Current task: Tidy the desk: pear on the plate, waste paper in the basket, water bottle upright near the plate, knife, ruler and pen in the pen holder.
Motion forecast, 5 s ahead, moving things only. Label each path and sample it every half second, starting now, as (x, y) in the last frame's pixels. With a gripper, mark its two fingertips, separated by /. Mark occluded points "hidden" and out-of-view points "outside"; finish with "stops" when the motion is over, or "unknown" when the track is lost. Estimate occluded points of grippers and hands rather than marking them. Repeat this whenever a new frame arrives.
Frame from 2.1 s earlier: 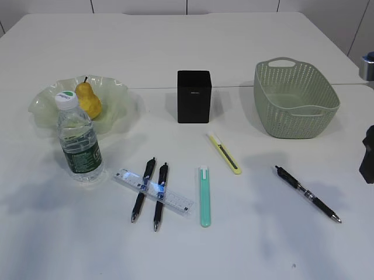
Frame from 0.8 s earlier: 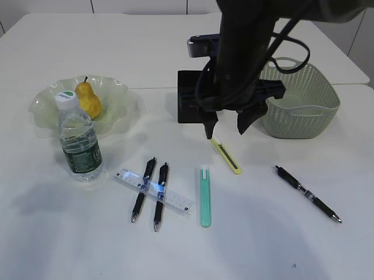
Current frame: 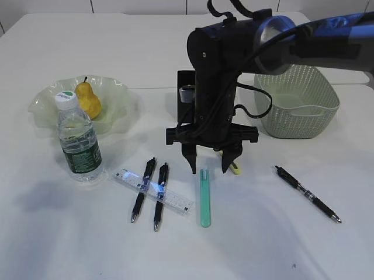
green utility knife: (205, 196) (205, 196) (205, 196) (205, 196) (205, 196) (205, 193) (206, 185) (246, 190) (279, 184) (261, 136) (227, 86)
robot's right gripper: (195, 170)/(221, 169) (193, 175)/(219, 174) (193, 176)/(218, 175) (193, 175)/(217, 174) (195, 181)/(217, 179) (200, 184)/(209, 184) (198, 175)/(204, 174) (212, 144)/(219, 142) (270, 177)/(278, 174) (242, 111)/(249, 109) (208, 64)/(215, 62)

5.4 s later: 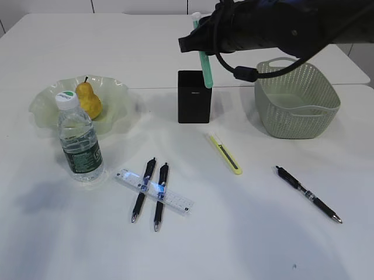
green utility knife: (203, 51) (203, 46) (199, 58) (194, 72) (189, 86) (188, 90) stops
robot's right gripper: (199, 37)/(206, 35) (194, 24)/(199, 23) (198, 48)/(203, 46) (190, 53)/(209, 48) (223, 32)/(246, 27) (255, 42)/(279, 32) (249, 74)/(270, 66) (248, 82)/(269, 79) (237, 89)/(257, 87) (214, 125)/(233, 121) (214, 140)/(231, 135)

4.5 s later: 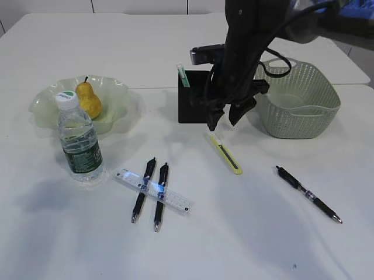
yellow utility knife: (224, 153) (224, 153) (224, 153) (224, 153) (224, 153) (224, 153) (224, 153) (224, 153) (224, 153) (223, 154) (243, 157)
robot's right gripper: (214, 126)/(232, 122) (214, 141)/(231, 136) (215, 152)/(232, 147) (215, 154)/(232, 148) (215, 154)/(232, 148) (217, 153)/(230, 149) (218, 153)/(229, 149) (218, 154)/(228, 151) (218, 154)/(226, 152) (219, 153)/(224, 152) (217, 131)/(222, 129)

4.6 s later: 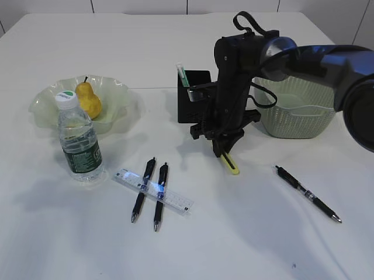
yellow utility knife: (223, 154) (251, 158) (280, 162) (281, 138) (248, 80) (220, 46) (199, 39) (193, 52) (193, 66) hidden hidden
robot's right gripper: (219, 152)/(224, 151) (222, 131)/(227, 130) (262, 139)/(268, 137) (273, 145)/(279, 143) (240, 84)/(246, 82) (216, 44)/(222, 42) (195, 40)/(201, 39) (190, 60)/(195, 58) (190, 63)/(196, 61) (192, 62)/(203, 61) (202, 60)/(213, 58)

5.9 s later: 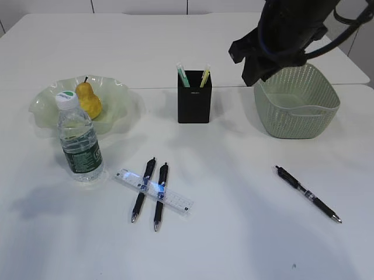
robot's right gripper: (245, 81)/(258, 76) (216, 91)/(228, 84) (217, 92)/(230, 85) (217, 92)/(230, 85) (218, 93)/(231, 86) (214, 95)/(227, 88) (214, 95)/(226, 89) (213, 99)/(225, 91) (181, 130)/(195, 116) (153, 154)/(166, 139) (137, 176)/(147, 160)

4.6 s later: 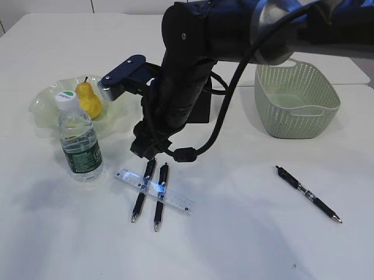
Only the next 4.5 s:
robot's right gripper: (147, 153)/(160, 138) (137, 179)/(146, 163) (138, 187)/(146, 171) (142, 186)/(150, 169) (143, 191)/(152, 172) (143, 193)/(153, 175) stops

